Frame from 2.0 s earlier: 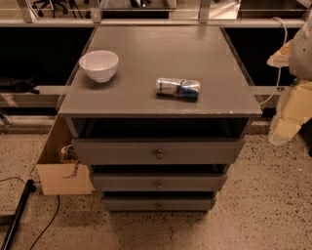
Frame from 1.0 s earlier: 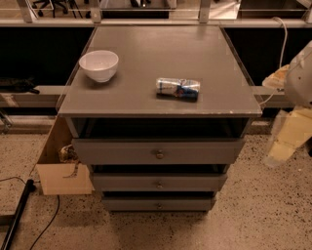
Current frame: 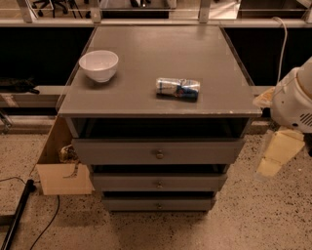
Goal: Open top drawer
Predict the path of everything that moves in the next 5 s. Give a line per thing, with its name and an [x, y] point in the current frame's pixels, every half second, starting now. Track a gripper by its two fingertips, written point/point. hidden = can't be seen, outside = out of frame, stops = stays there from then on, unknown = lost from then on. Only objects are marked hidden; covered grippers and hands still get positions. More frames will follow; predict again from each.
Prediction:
robot gripper with yellow fingers: [254, 102]/[262, 178] [250, 104]/[254, 176] [234, 103]/[235, 174] [217, 111]/[217, 182] [215, 114]/[214, 186] [216, 116]/[214, 187] [208, 123]/[207, 191] [202, 128]/[200, 192] [197, 129]/[195, 189] [192, 129]/[189, 185] [185, 127]/[182, 179]

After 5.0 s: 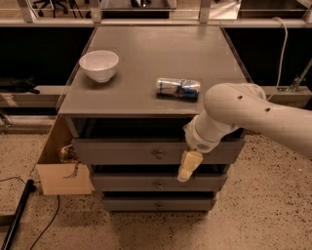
grey drawer with metal knob: [159, 137] [159, 137] [159, 137] [159, 137] [159, 141] [159, 143] [159, 143] [159, 146] [159, 150] [159, 152] [159, 153]
robot gripper with yellow fingers: [185, 127]/[182, 179] [185, 130]/[181, 178] [185, 133]/[181, 177] [185, 134]/[181, 172] [184, 139]/[182, 165] [184, 143]/[182, 161] [184, 143]/[182, 161] [187, 147]/[186, 175] [194, 152]/[195, 211] [197, 155]/[196, 213] [200, 158]/[197, 216]

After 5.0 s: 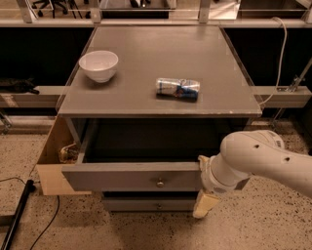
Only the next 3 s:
grey drawer with metal knob: [159, 153] [159, 155] [159, 156] [159, 159] [159, 160] [159, 163] [159, 165]
robot gripper with yellow fingers: [200, 158]/[197, 216] [200, 160]/[197, 201] [199, 162]/[196, 186] [199, 167]/[198, 187] [199, 169]/[198, 189] [199, 173]/[199, 203] [200, 176]/[200, 217]

